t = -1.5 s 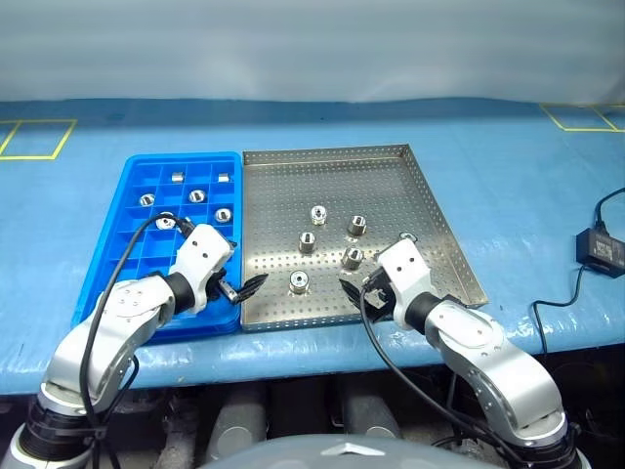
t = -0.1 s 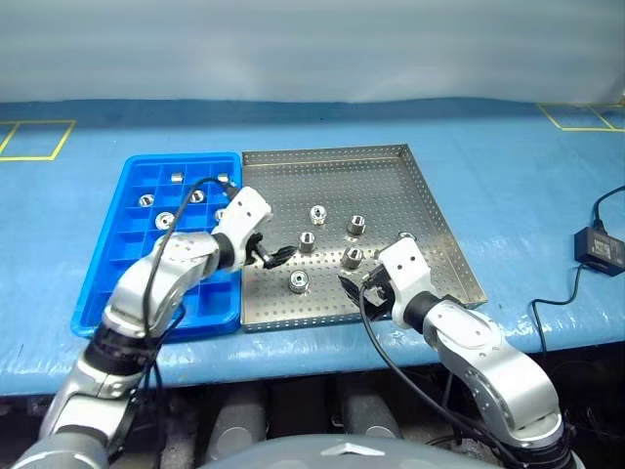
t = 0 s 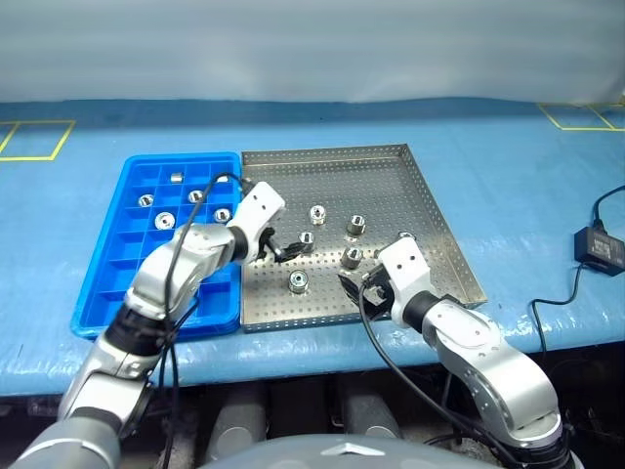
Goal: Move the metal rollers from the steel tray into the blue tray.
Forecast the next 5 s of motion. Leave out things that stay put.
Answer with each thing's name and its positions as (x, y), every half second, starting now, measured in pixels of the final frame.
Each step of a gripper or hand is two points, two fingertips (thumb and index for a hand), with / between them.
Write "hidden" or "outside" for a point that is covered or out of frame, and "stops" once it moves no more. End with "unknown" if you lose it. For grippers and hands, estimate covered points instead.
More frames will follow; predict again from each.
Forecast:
metal roller: (307, 241) (291, 221) (275, 201) (139, 220) (136, 222) hidden (131, 245) (121, 251) hidden hidden hidden
metal roller: (299, 282) (297, 282) (295, 281) (307, 280) (310, 280) (307, 280) (296, 281) (290, 283) (237, 260) (170, 232) (162, 252)
metal roller: (318, 215) (315, 214) (312, 214) (328, 215) (331, 215) (328, 215) (314, 214) (307, 213) (319, 214) (334, 215) (326, 215)
metal roller: (356, 226) (354, 225) (352, 224) (367, 227) (369, 228) (366, 227) (353, 224) (346, 222) (358, 224) (373, 228) (364, 226)
metal roller: (406, 241) (403, 240) (399, 238) (415, 245) (418, 246) (415, 245) (401, 239) (394, 236) (406, 241) (421, 247) (412, 243)
left gripper: (281, 215)/(309, 244) (273, 205)/(298, 226) (266, 195)/(287, 207) (127, 217)/(150, 221) (124, 218)/(148, 223) (145, 186)/(198, 191) (289, 239)/(306, 270) (293, 269)/(292, 295) (234, 252)/(245, 265) (158, 228)/(184, 232) (203, 216)/(234, 219)
right gripper: (338, 275)/(375, 253) (336, 273)/(374, 251) (334, 271)/(372, 249) (291, 278)/(325, 248) (289, 282)/(322, 252) (299, 279)/(334, 251) (341, 278)/(379, 257) (342, 277)/(382, 260) (320, 278)/(357, 256) (296, 280)/(328, 250) (305, 279)/(339, 252)

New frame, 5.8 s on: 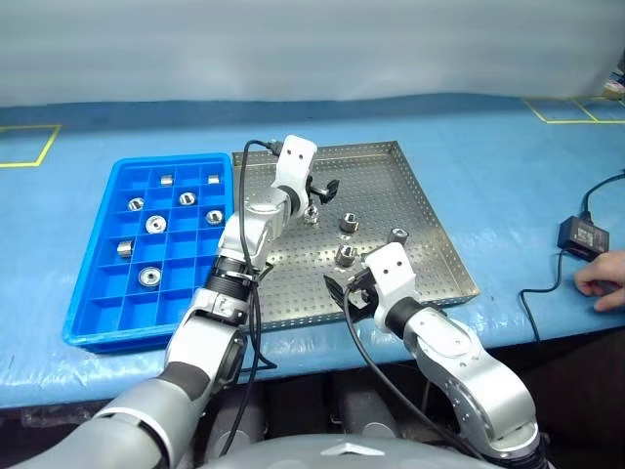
metal roller: (125, 248) (119, 252) (125, 249) (155, 233) (174, 224) (168, 226) (155, 232) (143, 237) (151, 234) (192, 218) (233, 203)
metal roller: (149, 277) (144, 281) hidden (190, 255) (192, 254) (186, 257) (175, 262) (164, 268) (171, 265) (207, 249) (243, 235)
metal roller: (311, 214) (305, 215) (258, 176) (184, 209) (153, 269) (144, 288) (132, 296) (120, 304) (127, 299) (164, 275) (200, 253)
metal roller: (349, 223) (344, 221) (349, 223) (374, 228) (390, 233) (385, 231) (375, 228) (364, 225) (351, 207) (303, 207) (267, 207)
metal roller: (397, 237) (392, 235) (398, 238) (423, 249) (440, 256) (436, 254) (426, 249) (416, 243) hidden hidden (501, 298)
metal roller: (346, 255) (341, 254) hidden (381, 264) (382, 266) (377, 265) (368, 262) (358, 259) (365, 262) (399, 276) (433, 291)
left gripper: (296, 177)/(338, 181) (294, 202)/(320, 205) (248, 171)/(272, 174) (173, 205)/(199, 207) (139, 260)/(166, 261) (175, 267)/(203, 277) (239, 262)/(271, 286) (303, 258)/(338, 296) (265, 236)/(309, 260) (209, 241)/(260, 252) (165, 242)/(222, 243)
right gripper: (324, 275)/(362, 255) (326, 272)/(366, 254) (309, 269)/(345, 246) (275, 280)/(302, 245) (265, 294)/(288, 255) (288, 280)/(311, 250) (320, 251)/(344, 235) (353, 222)/(376, 221) (341, 206)/(362, 203) (293, 209)/(313, 200) (257, 211)/(277, 199)
human hand: (596, 307)/(588, 294) (584, 313)/(567, 291) (595, 328)/(571, 297) (613, 344)/(593, 322) (622, 353)/(606, 337) (620, 353)/(601, 332) (615, 351)/(591, 320) (609, 349)/(580, 308) (609, 349)/(580, 308) outside outside

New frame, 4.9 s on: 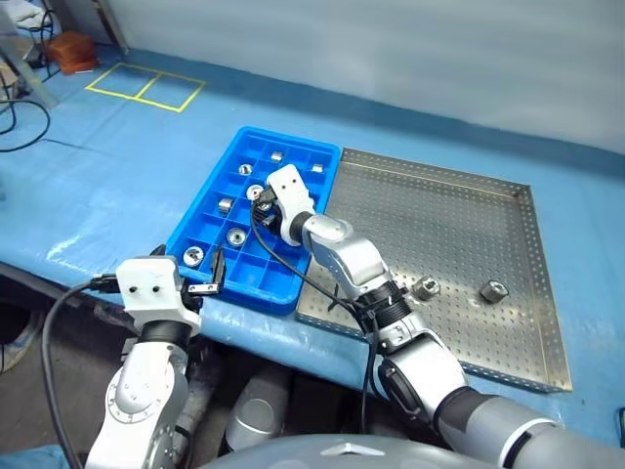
metal roller: (226, 205) (248, 198) (240, 200) (204, 213) (144, 238) (145, 237) (145, 237) (146, 237) (148, 236) (153, 234) (164, 229)
metal roller: (236, 236) (256, 231) (249, 233) (217, 245) (164, 268) (165, 268) (165, 268) (166, 267) (169, 266) (173, 264) (183, 260)
metal roller: (193, 256) (213, 246) (214, 246) hidden (120, 302) (121, 302) (121, 302) (122, 302) (125, 300) (129, 296) (139, 290)
metal roller: (265, 206) (282, 208) (286, 214) (252, 228) (199, 242) (198, 243) (199, 243) (200, 243) (203, 242) (207, 241) (209, 239)
metal roller: (493, 291) (518, 312) (511, 307) (476, 283) (418, 252) (414, 240) (403, 223) (363, 221) (361, 218) (365, 219) (350, 212)
metal roller: (426, 287) (447, 300) (447, 300) hidden (358, 261) (359, 261) (359, 261) (360, 261) (363, 262) (367, 263) (376, 267)
left gripper: (164, 244)/(221, 246) (175, 234)/(229, 236) (205, 235)/(254, 245) (253, 248)/(296, 268) (298, 256)/(336, 286) (297, 256)/(334, 286) (295, 254)/(333, 284) (293, 254)/(331, 283) (289, 255)/(327, 283) (283, 256)/(321, 282) (268, 255)/(309, 278)
right gripper: (255, 211)/(274, 198) (272, 211)/(292, 199) (301, 206)/(327, 193) (346, 213)/(382, 198) (401, 244)/(439, 237) (398, 249)/(435, 241) (396, 247)/(433, 239) (385, 237)/(423, 230) (356, 213)/(396, 208) (348, 211)/(382, 209) (341, 210)/(363, 207)
human hand: outside outside outside outside (376, 233)/(364, 221) (396, 239)/(393, 226) (405, 221)/(399, 217) (419, 235)/(423, 233) (602, 339)/(591, 326) (619, 387)/(608, 372) (622, 396)/(611, 381)

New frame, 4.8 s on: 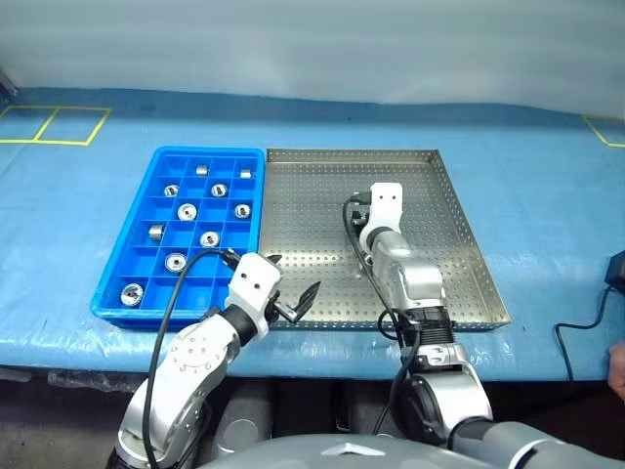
metal roller: (156, 233) (189, 220) (229, 204) (250, 199) (239, 201) (179, 222) (159, 231) (159, 231) (185, 220) (226, 205) (245, 201)
metal roller: (176, 263) (204, 251) (240, 236) (258, 232) (248, 234) (196, 253) (178, 261) (178, 261) (201, 252) (237, 237) (254, 233)
metal roller: (132, 294) (161, 277) (197, 255) (216, 246) (206, 249) (153, 278) (136, 289) (136, 289) (159, 275) (196, 254) (213, 246)
metal roller: (209, 239) hidden hidden (292, 221) (282, 222) (229, 233) (212, 238) (212, 238) hidden hidden (287, 222)
metal roller: (366, 219) (319, 219) (268, 230) (304, 235) (302, 250) hidden hidden hidden hidden hidden hidden
metal roller: (369, 264) (396, 276) (429, 290) (448, 301) hidden (382, 267) (377, 263) (364, 243) (317, 231) (260, 237) (270, 262)
left gripper: (281, 255)/(320, 281) (238, 260)/(284, 278) (189, 269)/(241, 277) (205, 259)/(254, 271) (228, 252)/(275, 269) (257, 251)/(298, 275) (264, 251)/(304, 276) (254, 249)/(296, 271) (206, 261)/(254, 273) (146, 283)/(202, 284) (179, 270)/(230, 279)
right gripper: (353, 215)/(378, 214) (310, 219)/(331, 213) (258, 234)/(278, 222) (294, 238)/(314, 228) (319, 217)/(352, 193) (359, 249)/(394, 241) (359, 264)/(391, 255) (353, 245)/(376, 235) (306, 236)/(328, 224) (248, 244)/(270, 230) (258, 270)/(279, 253)

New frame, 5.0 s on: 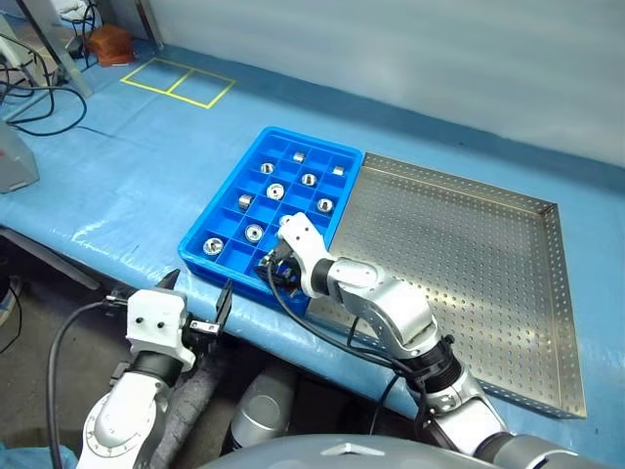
metal roller: (245, 201) (226, 205) (180, 220) (173, 223) (168, 225) (168, 225) (168, 225) (166, 226) (164, 226) (175, 222) (210, 208)
metal roller: (254, 233) (236, 237) (195, 251) (189, 254) (186, 256) (186, 256) (185, 256) (184, 257) (182, 258) (191, 253) (223, 240)
metal roller: (213, 246) (195, 254) (153, 276) (147, 280) (144, 282) (144, 282) (143, 283) (141, 283) (140, 284) (149, 278) (181, 259)
metal roller: (287, 222) (270, 224) (229, 232) (293, 217) (377, 197) (384, 205) hidden hidden hidden (278, 186) (261, 211)
metal roller: hidden (290, 252) (254, 257) (248, 258) (245, 259) (245, 259) (245, 259) (244, 259) (242, 260) (250, 258) (277, 252)
metal roller: (270, 262) (245, 267) hidden hidden hidden hidden hidden (198, 287) hidden hidden (231, 270)
left gripper: (179, 270)/(230, 279) (207, 250)/(252, 273) (235, 259)/(280, 283) (238, 259)/(280, 284) (238, 259)/(279, 284) (239, 261)/(280, 286) (250, 260)/(290, 287) (262, 262)/(304, 290) (245, 254)/(289, 277) (201, 248)/(251, 267) (186, 256)/(238, 270)
right gripper: (258, 270)/(279, 253) (282, 249)/(312, 224) (296, 244)/(326, 225) (297, 246)/(327, 226) (298, 245)/(329, 226) (304, 234)/(337, 217) (336, 191)/(374, 182) (352, 190)/(392, 188) (327, 189)/(356, 182) (270, 191)/(289, 179) (250, 217)/(270, 203)
human hand: outside (417, 130)/(418, 121) (235, 221)/(227, 211) (296, 217)/(287, 208) (382, 198)/(373, 191) (493, 224)/(498, 212) outside outside outside outside outside

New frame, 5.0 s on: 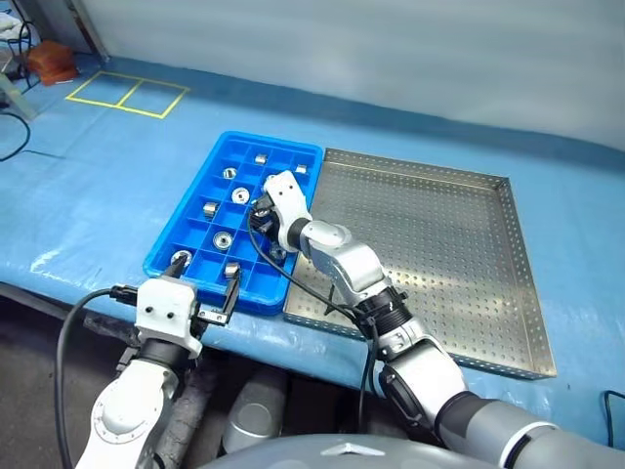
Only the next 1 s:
metal roller: (210, 208) (224, 205) (190, 216)
metal roller: (181, 259) (193, 254) (161, 270)
metal roller: (261, 211) (270, 218) (234, 230)
metal roller: (277, 252) (289, 251) (262, 255)
left gripper: (186, 256)/(238, 270) (194, 249)/(247, 262) (221, 222)/(266, 248)
right gripper: (250, 217)/(270, 203) (247, 223)/(277, 200) (297, 212)/(329, 193)

